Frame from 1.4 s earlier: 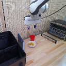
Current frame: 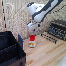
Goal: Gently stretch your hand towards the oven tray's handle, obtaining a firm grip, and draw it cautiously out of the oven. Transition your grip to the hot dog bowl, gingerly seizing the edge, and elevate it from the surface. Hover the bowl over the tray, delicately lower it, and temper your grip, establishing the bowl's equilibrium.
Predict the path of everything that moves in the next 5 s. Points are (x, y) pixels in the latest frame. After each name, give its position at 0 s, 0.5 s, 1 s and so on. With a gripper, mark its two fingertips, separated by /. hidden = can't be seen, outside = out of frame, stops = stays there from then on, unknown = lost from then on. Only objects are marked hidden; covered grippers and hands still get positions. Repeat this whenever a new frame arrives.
gripper: (39, 27)/(34, 30) (40, 26)/(36, 30) (43, 26)/(39, 30) (46, 26)/(43, 31) (48, 27)/(44, 31) (49, 27)/(46, 31) (49, 28)/(46, 32) (50, 28)/(47, 32) (54, 28)/(51, 32) (57, 28)/(54, 32) (59, 29)/(56, 33)

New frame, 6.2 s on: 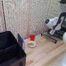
metal oven tray: (61, 29) (61, 29) (60, 30) (58, 30) (56, 31) (55, 31) stops
gripper: (58, 31)/(58, 31) (57, 31)/(57, 31) (55, 31)/(55, 32) (52, 32)/(52, 33) (51, 33)/(51, 34) (51, 30)/(48, 33) (49, 26)/(45, 30) (46, 26)/(41, 28) (45, 25)/(39, 27) (45, 27)/(39, 29) (44, 32)/(38, 33)

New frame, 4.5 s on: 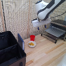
white bowl with yellow food: (32, 44) (32, 44) (32, 44) (32, 44) (33, 44) (34, 44) (34, 44) (34, 41) (32, 36) (35, 31) (37, 26)
gripper: (45, 27)/(39, 29) (44, 32)/(38, 33) (40, 38)/(35, 39) (41, 41)/(35, 42) (42, 44)/(37, 45) (41, 44)/(38, 45) (39, 43)/(38, 43) (38, 40)/(38, 40) (37, 36)/(36, 36) (37, 28)/(36, 28) (39, 23)/(39, 23)

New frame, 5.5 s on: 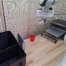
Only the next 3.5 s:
white bowl with yellow food: (40, 22) (45, 23) (50, 24) (53, 26) (54, 28) (54, 30) (53, 30) (52, 31)
gripper: (45, 22)/(44, 22) (50, 22)/(50, 22) (55, 24)/(55, 24) (59, 26)/(59, 26) (59, 29)/(59, 29) (59, 30)/(58, 30) (58, 31)/(58, 31) (59, 30)/(58, 29)

